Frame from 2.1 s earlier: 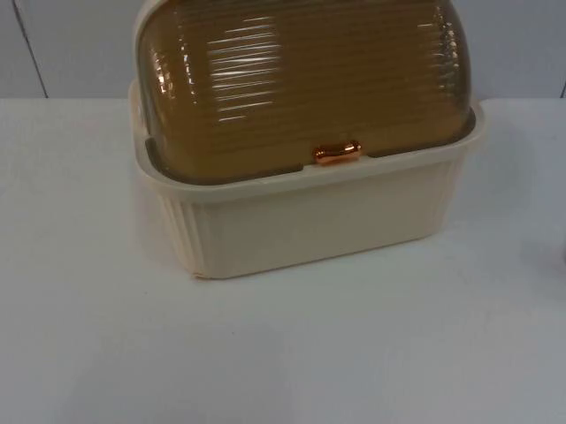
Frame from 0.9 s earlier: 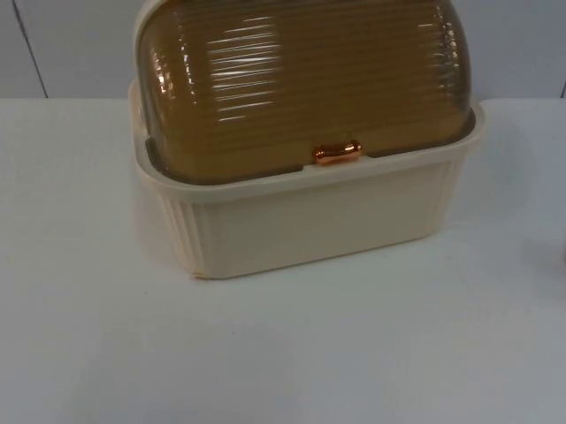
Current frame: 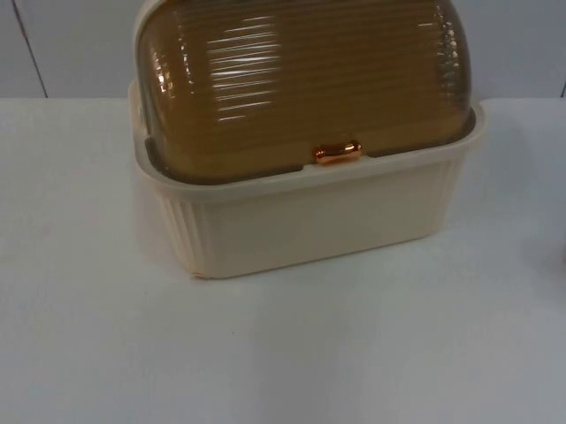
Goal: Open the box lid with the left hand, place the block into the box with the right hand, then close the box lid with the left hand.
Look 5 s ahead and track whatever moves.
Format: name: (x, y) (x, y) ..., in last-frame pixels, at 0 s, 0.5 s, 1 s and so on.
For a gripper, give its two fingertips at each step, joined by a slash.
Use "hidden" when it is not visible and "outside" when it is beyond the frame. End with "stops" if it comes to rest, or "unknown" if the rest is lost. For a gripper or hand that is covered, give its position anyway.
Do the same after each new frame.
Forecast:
left gripper: outside outside (292, 177)/(270, 49) (303, 187)/(283, 63) (322, 203)/(306, 86) (340, 220)/(329, 110) (344, 208)/(330, 108) (341, 186)/(325, 105) (339, 176)/(329, 123) (338, 165)/(334, 141) (334, 150)/(331, 132)

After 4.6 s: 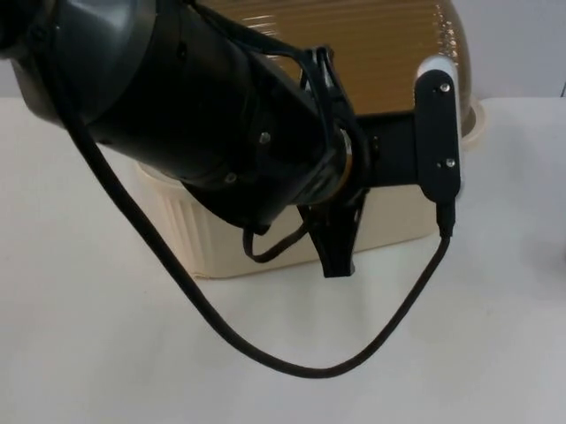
amber ribbed box lid: (304, 78) (304, 67) (303, 43) (300, 16) (297, 16) (296, 20) stops
left gripper: (338, 163)/(335, 145) (333, 147)/(330, 129) (330, 103)/(325, 84) (315, 34)/(309, 16) outside outside outside outside outside outside outside

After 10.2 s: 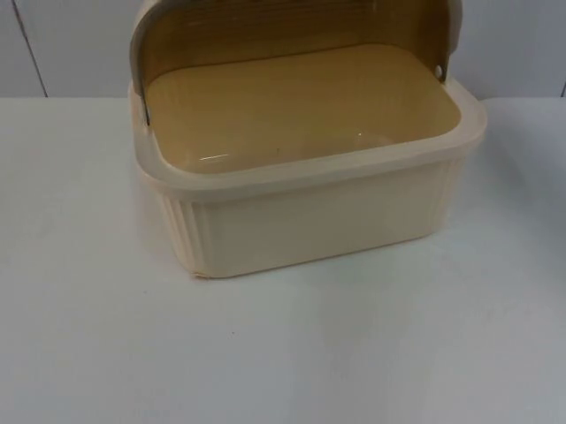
red block: hidden hidden (394, 2) (364, 40) (356, 81) (375, 102) (340, 152) (333, 162) stops
right gripper: outside outside outside (324, 94)/(357, 91) (336, 107)/(370, 104) (354, 125)/(386, 122) (344, 131)/(429, 116) (387, 105)/(491, 83) outside outside outside

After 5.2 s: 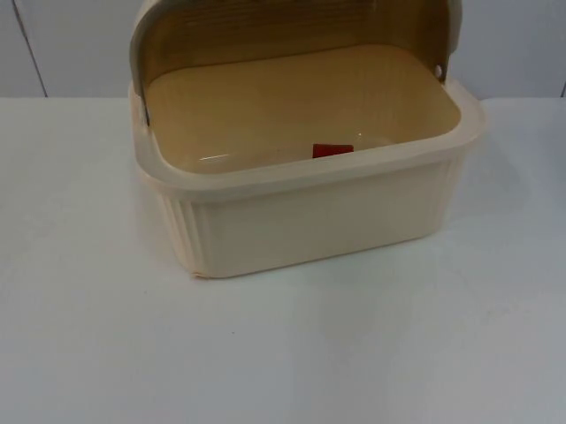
amber ribbed box lid: (296, 21) (296, 21) (296, 21) (296, 21) (296, 21) (296, 21) (296, 21) (296, 21) (296, 21) (296, 21) (299, 9)

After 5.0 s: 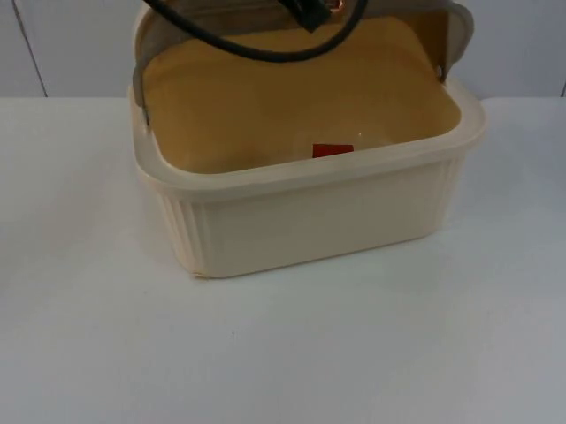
amber ribbed box lid: (299, 9) (303, 58) (304, 78) stops

